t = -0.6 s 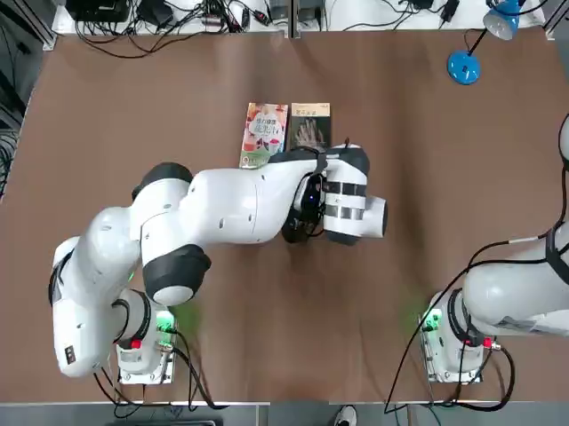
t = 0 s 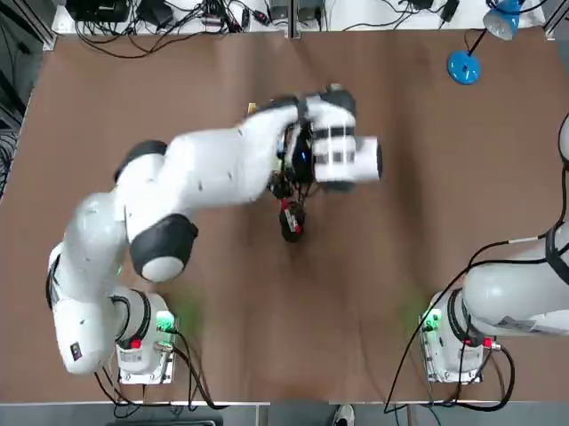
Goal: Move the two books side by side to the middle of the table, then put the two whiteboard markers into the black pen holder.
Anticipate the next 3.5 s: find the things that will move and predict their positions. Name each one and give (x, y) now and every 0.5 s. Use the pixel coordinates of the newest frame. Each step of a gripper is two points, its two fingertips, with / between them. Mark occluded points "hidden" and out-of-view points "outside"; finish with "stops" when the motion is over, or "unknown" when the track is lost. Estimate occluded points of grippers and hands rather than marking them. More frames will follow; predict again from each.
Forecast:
left gripper: (278, 193)/(298, 193) (249, 141)/(267, 137) (231, 110)/(248, 104) outside outside outside outside outside

